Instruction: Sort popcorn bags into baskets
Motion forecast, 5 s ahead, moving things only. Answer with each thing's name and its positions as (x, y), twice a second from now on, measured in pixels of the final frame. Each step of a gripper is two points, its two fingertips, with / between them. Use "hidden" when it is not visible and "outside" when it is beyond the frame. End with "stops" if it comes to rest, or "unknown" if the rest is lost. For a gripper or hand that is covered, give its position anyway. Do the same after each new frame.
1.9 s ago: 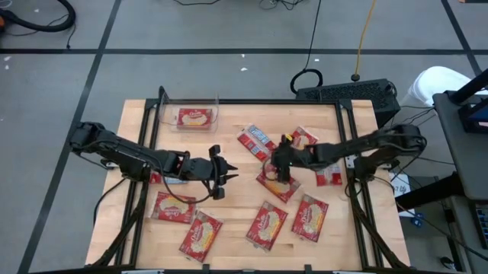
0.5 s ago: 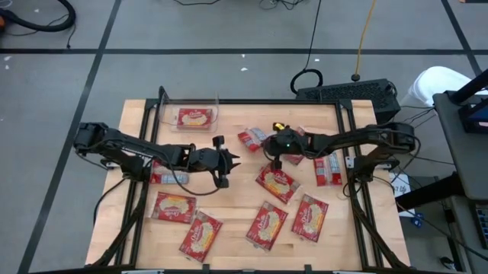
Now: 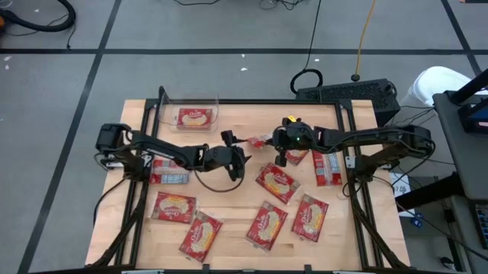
red popcorn bag: (262, 141) (258, 142) (252, 145) (246, 147) (240, 149) (237, 150) (239, 146) (245, 139) stops
robot's left gripper: (248, 140)/(252, 155) (253, 135)/(255, 145) (246, 138)/(247, 140) (230, 143)/(230, 145) (228, 148)/(228, 150) (226, 146)/(226, 150) (218, 131)/(222, 143) (224, 132)/(227, 144) (225, 134)/(228, 147) (232, 130)/(233, 143) (235, 137)/(235, 140)
robot's right gripper: (265, 142)/(265, 142) (264, 141)/(264, 141) (269, 135)/(270, 133) (255, 145)/(260, 131) (243, 159)/(245, 145) (244, 153)/(245, 152) (250, 148)/(250, 148) (257, 143)/(257, 143) stops

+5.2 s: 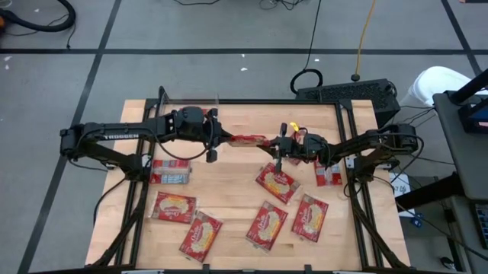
red popcorn bag: (245, 141) (230, 119) (206, 96) (199, 106) (195, 114) stops
robot's left gripper: (234, 137)/(234, 138) (214, 117)/(214, 118) (194, 96)/(195, 97) (188, 104)/(189, 105) (191, 111)/(191, 112) (187, 112)/(187, 113) (182, 106)/(185, 111) (201, 109)/(204, 114) (221, 137)/(222, 142) (222, 158)/(224, 163) (224, 168)/(225, 173)
robot's right gripper: (257, 145)/(257, 144) (258, 142)/(261, 134) (256, 156)/(257, 149) (260, 163)/(260, 156) (268, 164)/(268, 157) (268, 164)/(269, 158) (268, 164)/(268, 158) (268, 165)/(269, 158) (265, 171)/(266, 165) (264, 186)/(265, 180) (286, 196)/(289, 187)

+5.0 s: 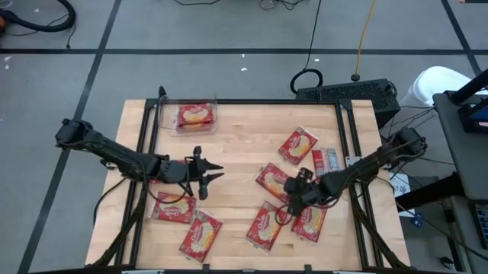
red popcorn bag: (278, 183) (278, 183) (278, 183) (274, 182) (267, 183) (261, 178) (257, 165) (256, 162) (256, 160) (251, 155) (232, 140)
robot's left gripper: (224, 168)/(225, 173) (226, 170)/(227, 175) (226, 169)/(227, 175) (226, 168)/(227, 173) (226, 166)/(227, 172) (228, 160)/(229, 166) (228, 148)/(232, 161) (237, 145)/(238, 157) (243, 154)/(243, 162) (241, 155)/(241, 156) (217, 137)/(217, 139)
robot's right gripper: (286, 196)/(289, 187) (295, 193)/(300, 182) (297, 193)/(302, 182) (290, 190)/(295, 182) (285, 184)/(285, 184) (277, 174)/(277, 174) (272, 160)/(272, 160) (269, 158)/(269, 158) (269, 156)/(269, 156) (269, 155)/(270, 154) (272, 152)/(274, 147)

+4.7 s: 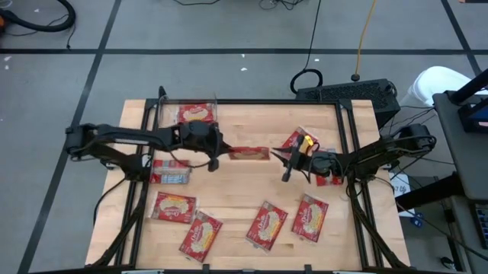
red popcorn bag: (249, 153) (221, 130) (200, 106) (193, 105) (192, 113) (189, 111) (194, 116) stops
red popcorn bag: (298, 145) (298, 145) (298, 145) (298, 145) (298, 145) (298, 145) (298, 145) (298, 145) (298, 145) (294, 148) (286, 156)
robot's left gripper: (233, 149)/(233, 150) (206, 129)/(206, 130) (184, 106)/(185, 107) (181, 104)/(181, 105) (183, 112)/(183, 113) (178, 110)/(179, 112) (179, 103)/(183, 109) (204, 118)/(206, 122) (230, 139)/(231, 144) (233, 160)/(234, 165) (233, 162)/(234, 167)
robot's right gripper: (271, 152)/(272, 149) (274, 153)/(276, 148) (277, 160)/(278, 155) (276, 166)/(277, 161) (276, 170)/(277, 165) (276, 170)/(277, 165) (276, 170)/(277, 165) (278, 163)/(280, 159) (285, 158)/(289, 152) (286, 163)/(290, 160) (269, 159)/(272, 156)

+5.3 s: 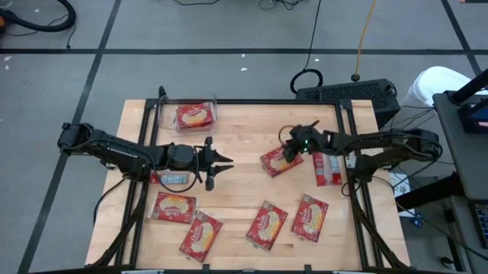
red popcorn bag: (281, 160) (281, 160) (278, 164) (269, 167) (264, 170) (262, 168) (258, 162) (239, 148) (211, 116) (199, 112) (193, 113)
robot's left gripper: (233, 161)/(234, 166) (233, 157)/(234, 162) (235, 159)/(235, 164) (242, 163)/(243, 167) (250, 159)/(254, 168) (259, 165)/(262, 173) (258, 164)/(258, 165) (233, 145)/(233, 147) (207, 116)/(207, 118) (192, 102)/(192, 104) (190, 110)/(190, 112)
robot's right gripper: (281, 145)/(285, 142) (290, 144)/(297, 141) (283, 152)/(287, 150) (273, 147)/(273, 147) (265, 151)/(265, 151) (264, 151)/(264, 151) (269, 146)/(269, 145) (276, 158)/(277, 153) (283, 174)/(283, 169) (285, 181)/(285, 176) (286, 182)/(285, 177)

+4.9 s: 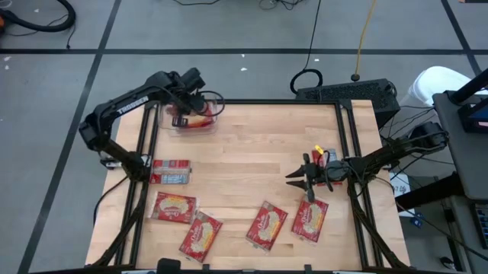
red and blue popcorn bag: (327, 167) (327, 167) (327, 167) (327, 167) (327, 167) (324, 166) (317, 163) (310, 160) (303, 156) stops
robot's left gripper: (189, 108)/(188, 110) (190, 116)/(190, 118) (188, 114)/(188, 116) (190, 109)/(190, 113) (186, 95)/(189, 105) (215, 123)/(217, 126) (234, 152)/(235, 156) (234, 169)/(235, 173) (235, 168)/(235, 173) (236, 165)/(236, 169) (236, 163)/(236, 167)
robot's right gripper: (286, 183)/(285, 178) (286, 182)/(285, 177) (286, 182)/(285, 177) (286, 182)/(285, 177) (286, 182)/(285, 177) (286, 167)/(287, 163) (306, 161)/(310, 158) (308, 165)/(311, 163) (288, 157)/(291, 154) (297, 176)/(300, 166) (299, 171)/(301, 164)

